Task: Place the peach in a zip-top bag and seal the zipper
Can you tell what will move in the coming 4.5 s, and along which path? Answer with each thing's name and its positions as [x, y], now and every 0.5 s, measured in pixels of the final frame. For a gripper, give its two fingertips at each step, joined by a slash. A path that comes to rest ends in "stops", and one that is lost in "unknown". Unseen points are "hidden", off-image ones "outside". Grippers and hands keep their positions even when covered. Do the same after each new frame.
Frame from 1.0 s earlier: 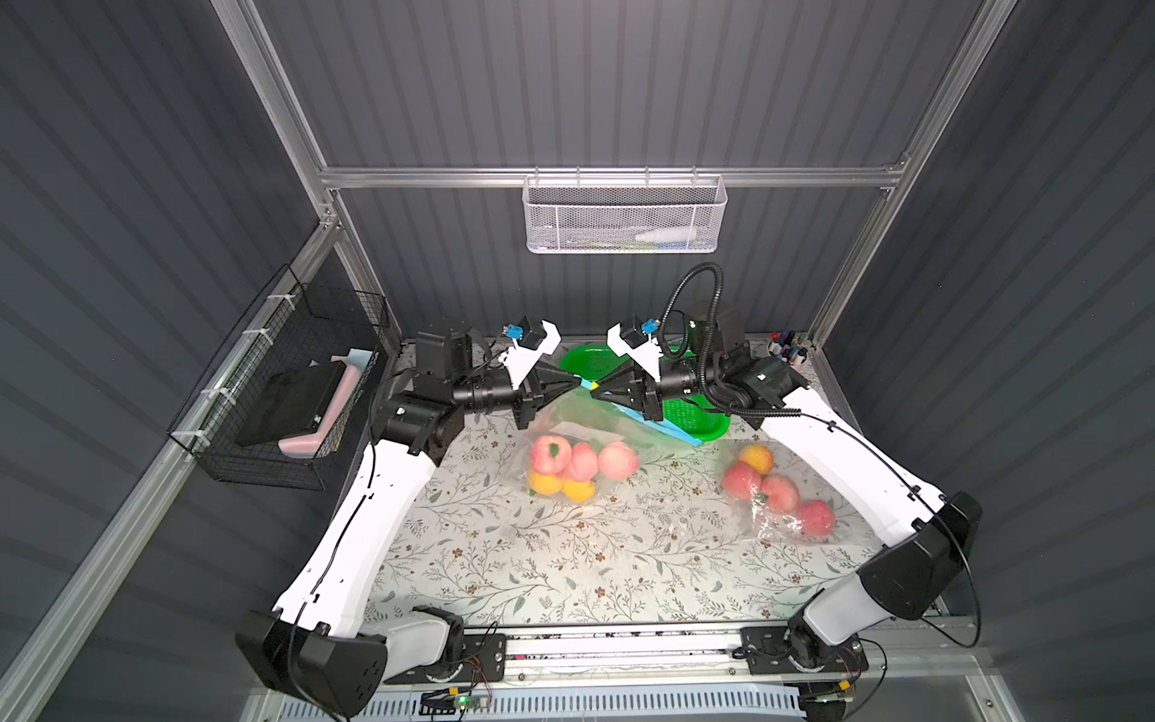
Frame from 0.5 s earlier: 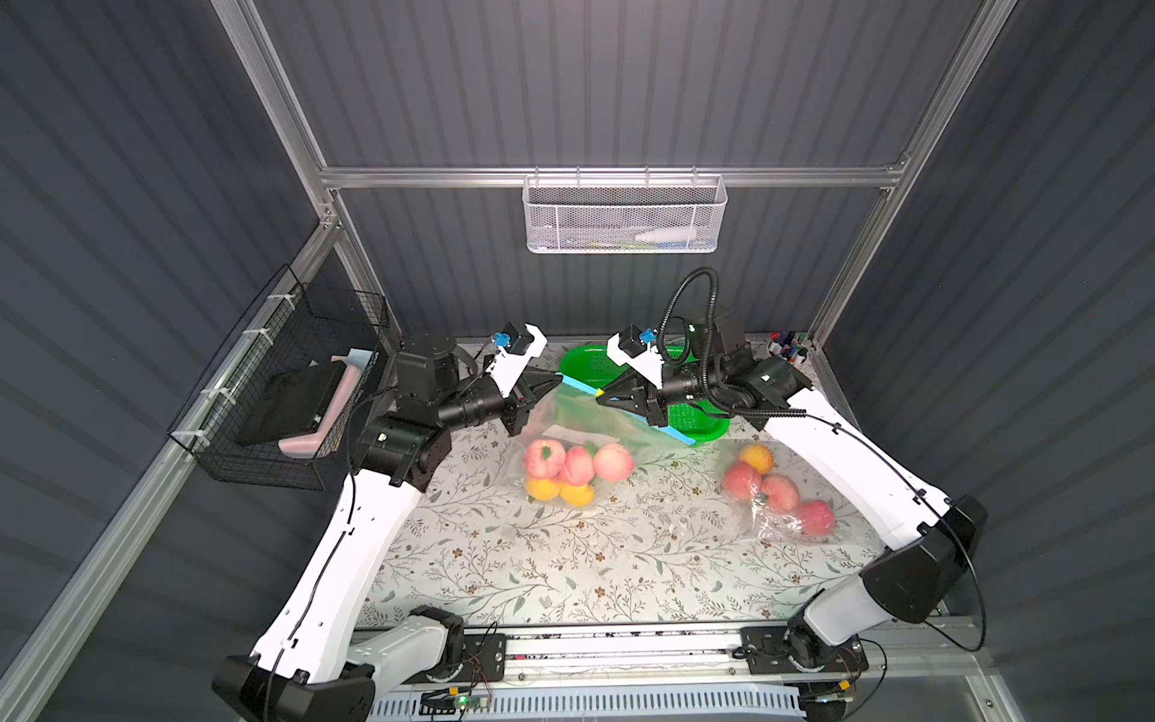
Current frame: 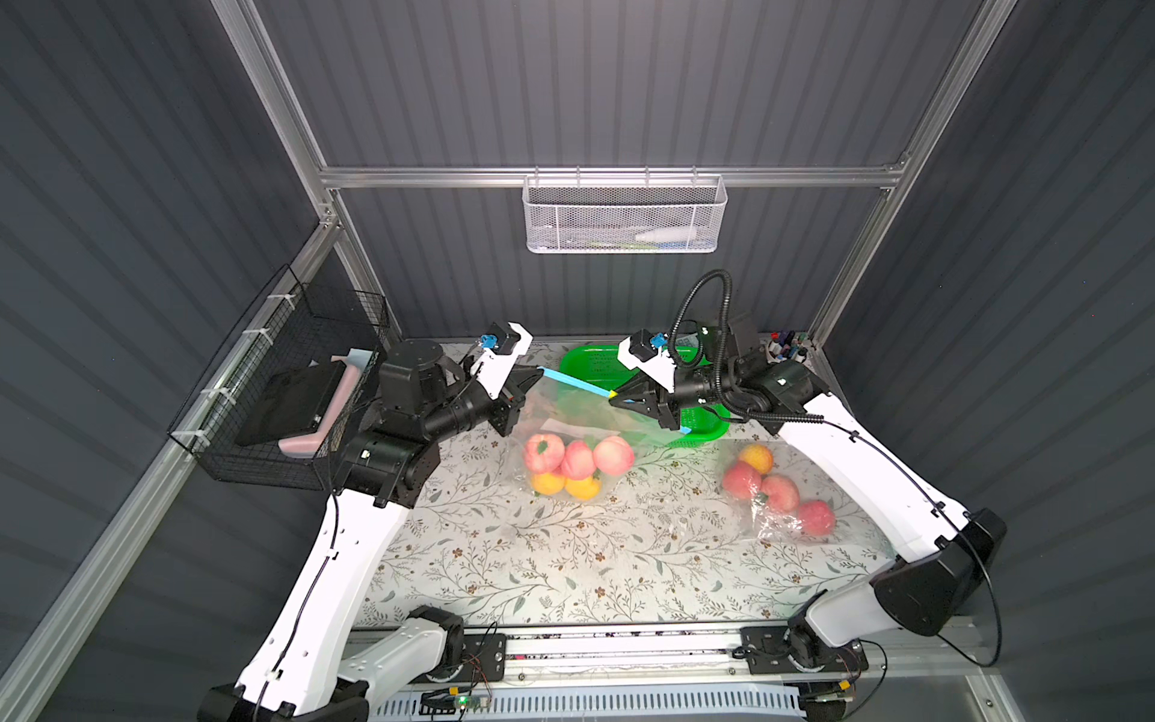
clear zip-top bag of peaches: [585, 439] [570, 435] [559, 432] [544, 430] [511, 435] [489, 439] stops
robot's left gripper: [538, 370]/[539, 371] [518, 366]/[520, 367] [505, 363]/[507, 364] [493, 361]/[495, 361] [439, 368]/[466, 369] [404, 389]/[457, 374] [417, 434]/[463, 419] [435, 424]/[480, 418] stops
robot's right gripper: [612, 402]/[613, 398] [632, 415]/[633, 410] [644, 421]/[645, 417] [638, 418]/[645, 401] [641, 394]/[667, 373] [740, 369]/[790, 377] [774, 417]/[820, 435] [772, 425]/[817, 439] [760, 430]/[803, 440] [761, 426]/[804, 438]

